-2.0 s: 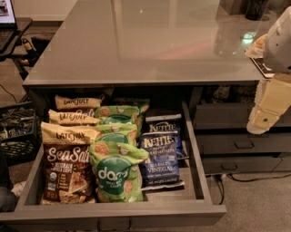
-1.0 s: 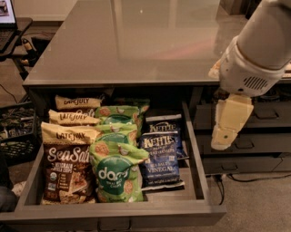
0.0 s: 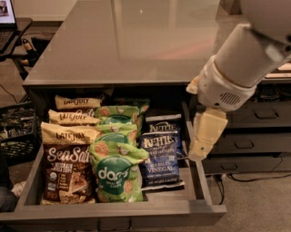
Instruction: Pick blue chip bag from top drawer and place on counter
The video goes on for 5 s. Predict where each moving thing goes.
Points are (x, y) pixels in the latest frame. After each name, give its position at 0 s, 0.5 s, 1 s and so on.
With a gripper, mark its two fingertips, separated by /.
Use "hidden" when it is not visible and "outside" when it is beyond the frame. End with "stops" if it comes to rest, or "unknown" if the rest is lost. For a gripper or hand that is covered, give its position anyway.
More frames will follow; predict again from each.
robot gripper: (196, 158)/(188, 90) (173, 155)/(169, 93) (166, 154)/(163, 96) (162, 153)/(162, 100) (161, 151)/(162, 102) (160, 156)/(162, 108) (161, 159)/(164, 113) (160, 158)/(163, 113) (161, 158)/(164, 115) (161, 161)/(163, 117) (158, 160)/(161, 118)

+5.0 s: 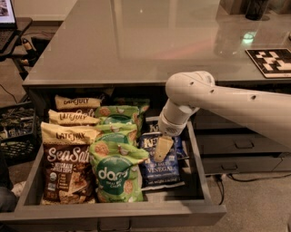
blue Kettle chip bag: (161, 161) (161, 162) (161, 167) (161, 167) (161, 166) (165, 153) (170, 140) (172, 125) (172, 113) (174, 109) (177, 98)
robot gripper: (158, 160)/(161, 118) (159, 155)/(160, 128) (161, 145)/(161, 141) (161, 145)/(162, 141) (162, 144)/(162, 140) (168, 135)/(168, 131) (175, 125)/(175, 121) (178, 109)/(178, 105) (178, 96)/(177, 92) (179, 92)/(179, 88) (183, 80)/(182, 76)

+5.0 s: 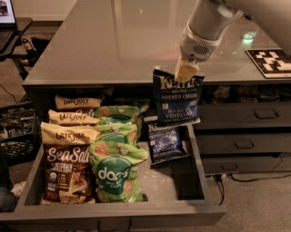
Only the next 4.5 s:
blue Kettle chip bag: (177, 98) (185, 75) (187, 61) (186, 51) (182, 47) (177, 47) (171, 48) (170, 48) stops
robot gripper: (183, 80)/(182, 76) (189, 54)/(189, 51) (191, 39)/(191, 36) (190, 29)/(190, 26) (185, 24)/(185, 21) (181, 25)/(180, 22) (175, 27)/(174, 24) (173, 27)/(173, 21) (172, 31)/(173, 16) (171, 34)/(173, 13)

